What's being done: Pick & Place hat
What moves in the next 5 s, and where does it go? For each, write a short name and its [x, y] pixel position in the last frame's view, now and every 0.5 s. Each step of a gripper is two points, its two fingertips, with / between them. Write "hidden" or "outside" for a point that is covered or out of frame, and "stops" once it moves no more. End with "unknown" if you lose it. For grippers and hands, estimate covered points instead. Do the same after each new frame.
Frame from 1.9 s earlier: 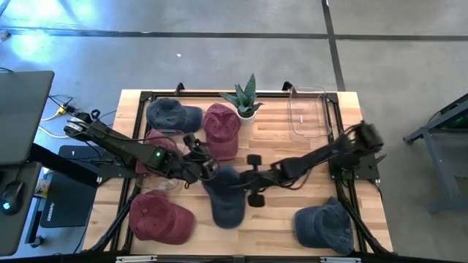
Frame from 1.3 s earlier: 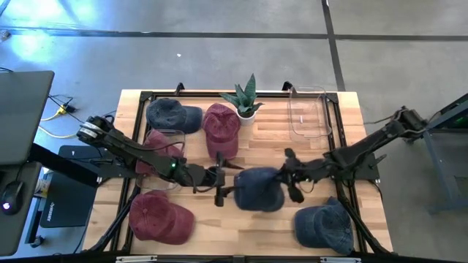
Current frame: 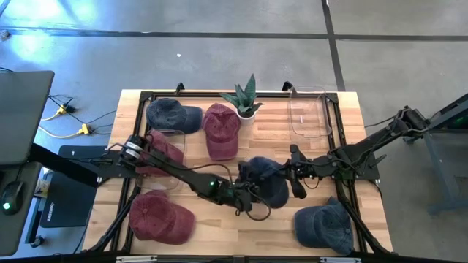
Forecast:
dark blue baseball cap: [265, 182] [268, 194] [254, 205] [250, 209] [254, 206] [259, 209] [260, 217] [264, 217] [264, 218] stops
robot's left gripper: [262, 173]/[262, 185] [261, 181]/[261, 182] [253, 203]/[253, 203] [253, 196]/[253, 196] [252, 199]/[251, 200] [253, 220]/[245, 229] [247, 231]/[240, 236] [256, 222]/[252, 227] [261, 215]/[258, 220] [261, 220]/[259, 225] [264, 220]/[262, 224]
robot's right gripper: [272, 173]/[272, 173] [276, 190]/[276, 189] [281, 196]/[276, 184] [268, 203]/[264, 190] [269, 210]/[269, 209] [270, 210]/[270, 210] [276, 218]/[276, 217] [279, 223]/[274, 217] [276, 220]/[270, 211] [274, 216]/[273, 215] [274, 215]/[273, 215]

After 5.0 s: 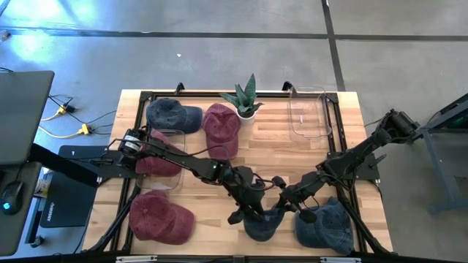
dark blue baseball cap: [263, 221] [264, 224] [264, 224] [263, 222] [262, 217] [265, 218] [267, 222] [265, 221] [264, 219] [269, 220] [273, 221]
robot's left gripper: [264, 220]/[262, 224] [265, 220]/[263, 224] [269, 218]/[267, 222] [270, 215]/[268, 220] [270, 212]/[267, 222] [269, 199]/[268, 211] [272, 200]/[268, 213] [269, 208]/[264, 219] [268, 213]/[268, 214] [267, 216]/[266, 218] [262, 218]/[261, 219]
robot's right gripper: [274, 215]/[273, 215] [274, 215]/[274, 215] [274, 215]/[274, 215] [272, 213]/[272, 213] [271, 207]/[271, 207] [275, 211]/[275, 210] [276, 213]/[276, 213] [277, 212]/[276, 212] [281, 218]/[276, 211] [290, 223]/[285, 214] [297, 230]/[296, 230]

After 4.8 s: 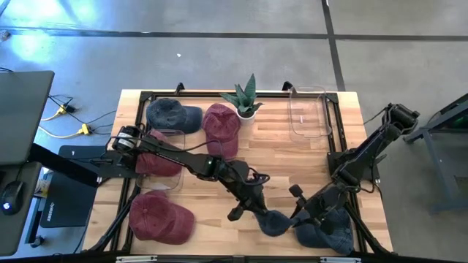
dark blue baseball cap: [272, 220] [274, 222] [280, 232] [283, 236] [280, 233] [278, 232] [275, 220] [272, 211] [269, 207] [267, 204] [265, 206]
robot's left gripper: [266, 215]/[265, 216] [262, 220]/[261, 221] [264, 217]/[255, 227] [268, 216]/[258, 229] [269, 233]/[258, 243] [266, 247]/[252, 257] [272, 223]/[263, 237] [267, 203]/[261, 215] [262, 187]/[256, 198] [249, 180]/[244, 193] [233, 184]/[231, 197]
robot's right gripper: [294, 227]/[290, 223] [298, 233]/[298, 232] [297, 232]/[296, 231] [298, 234]/[298, 233] [292, 225]/[292, 225] [293, 220]/[293, 220] [287, 206]/[287, 205] [282, 191]/[282, 190] [279, 187]/[280, 180] stops

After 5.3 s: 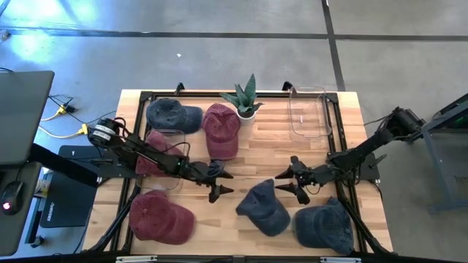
dark blue baseball cap: [264, 207] [264, 208] [265, 213] [267, 218] [267, 218] [260, 186] [258, 197] [259, 198] [256, 185] [253, 185] [251, 191]
robot's left gripper: [233, 179]/[234, 191] [240, 183]/[239, 197] [239, 188]/[237, 201] [239, 190]/[237, 203] [239, 190]/[237, 203] [240, 190]/[237, 205] [244, 184]/[243, 201] [258, 194]/[257, 209] [249, 193]/[249, 195] [244, 196]/[243, 199] [247, 218]/[246, 221]
robot's right gripper: [276, 188]/[275, 179] [263, 190]/[262, 180] [258, 191]/[257, 181] [263, 201]/[260, 192] [264, 195]/[264, 195] [261, 170]/[261, 169] [259, 180]/[259, 180] [258, 180]/[258, 180] [262, 182]/[262, 182] [265, 203]/[265, 203] [268, 219]/[268, 218]

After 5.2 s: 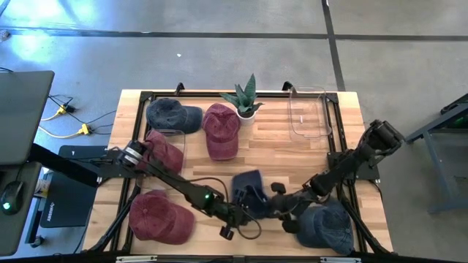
dark blue baseball cap: [250, 194] [250, 192] [250, 190] [250, 187] [249, 184] [249, 182] stops
robot's left gripper: [250, 215]/[248, 220] [257, 200]/[257, 202] [258, 196]/[258, 196] [255, 194]/[255, 194] [246, 192]/[246, 192] [246, 186]/[246, 187] [239, 190]/[239, 190] [230, 182]/[230, 182] [241, 196]/[241, 196] [238, 189]/[235, 199] [234, 187]/[232, 191]
robot's right gripper: [267, 217]/[266, 212] [272, 209]/[272, 204] [273, 202]/[274, 192] [266, 185]/[267, 181] stops

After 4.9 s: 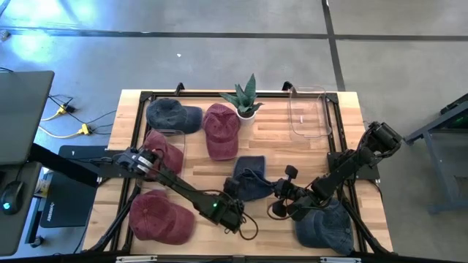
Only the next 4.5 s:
dark blue baseball cap: [250, 179] [249, 180] [252, 184] [256, 186] [256, 191] [254, 190] [253, 189] [254, 191] [256, 194] [253, 195]
robot's left gripper: [236, 187]/[233, 194] [230, 193]/[230, 194] [237, 199]/[237, 199] [242, 198]/[242, 198] [242, 196]/[242, 196] [241, 200]/[241, 200] [239, 200]/[239, 200] [238, 206]/[238, 206] [238, 206]/[238, 206] [228, 210]/[227, 211]
robot's right gripper: [267, 185]/[267, 184] [266, 187]/[267, 187] [269, 195]/[270, 188] [275, 201]/[275, 193] [269, 215]/[268, 205] [275, 197]/[276, 185] [257, 215]/[257, 206] [268, 180]/[269, 179] [251, 197]/[251, 197] [247, 202]/[247, 201]

